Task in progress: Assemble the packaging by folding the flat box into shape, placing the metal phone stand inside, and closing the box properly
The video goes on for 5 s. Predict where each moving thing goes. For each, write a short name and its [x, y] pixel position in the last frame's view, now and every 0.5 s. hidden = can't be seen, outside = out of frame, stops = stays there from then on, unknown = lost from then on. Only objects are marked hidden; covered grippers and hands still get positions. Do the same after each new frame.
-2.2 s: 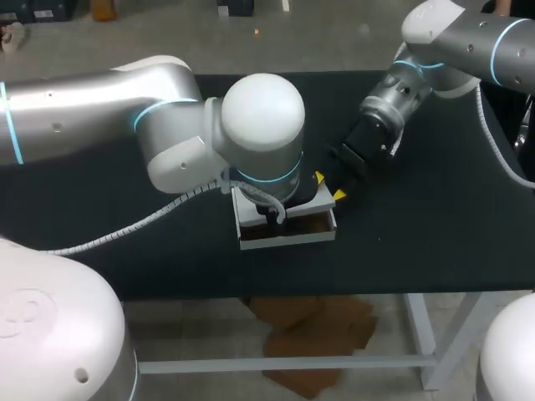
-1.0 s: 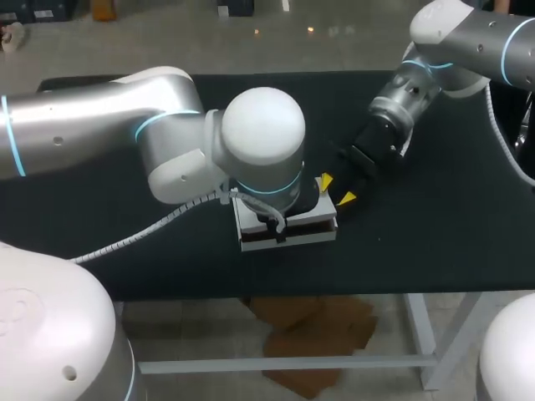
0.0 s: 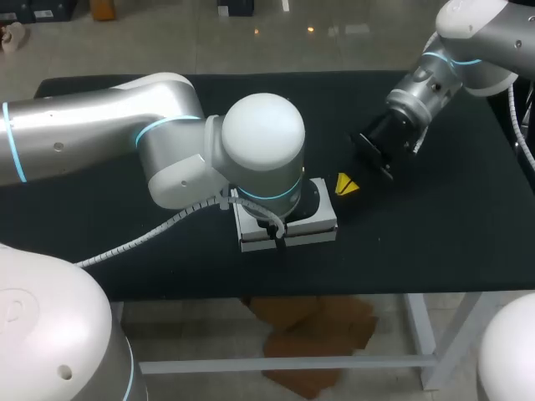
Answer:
robot's left gripper: [274, 224] [274, 224] [274, 223] [275, 224] [275, 215] [257, 214] [256, 223] [255, 226] [254, 231] [257, 225] [252, 233]
robot's right gripper: [344, 192] [332, 204] [334, 213] [335, 214] [335, 214] [334, 215] [334, 215] [334, 217] [334, 224] [336, 215] [334, 224]

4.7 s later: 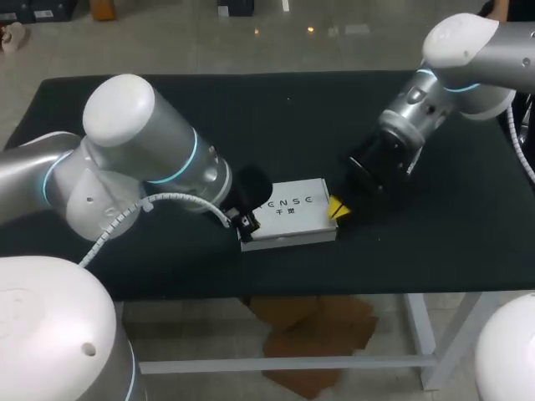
white cardboard box: [285, 215] [285, 215] [285, 215] [285, 215] [285, 215] [285, 215] [285, 215] [285, 215] [285, 215] [283, 209] [277, 189]
robot's left gripper: [254, 226] [253, 232] [258, 228] [256, 233] [263, 237] [281, 255] [294, 263] [300, 260] [299, 249] [293, 237] [282, 216]
robot's right gripper: [336, 215] [335, 225] [353, 194] [384, 163] [394, 164] [409, 163] [410, 162] [412, 163] [416, 157] [418, 154] [418, 153]

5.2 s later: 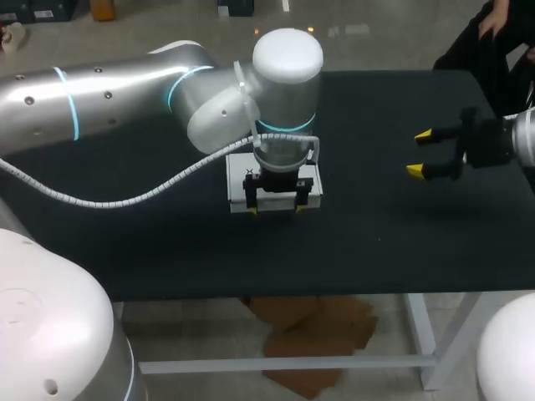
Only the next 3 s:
white cardboard box: [274, 181] [270, 159] [266, 139] [264, 123] [261, 109] [260, 105] [260, 104]
robot's left gripper: [275, 205] [267, 180] [264, 160] [262, 142] [257, 126] [261, 123] [256, 122]

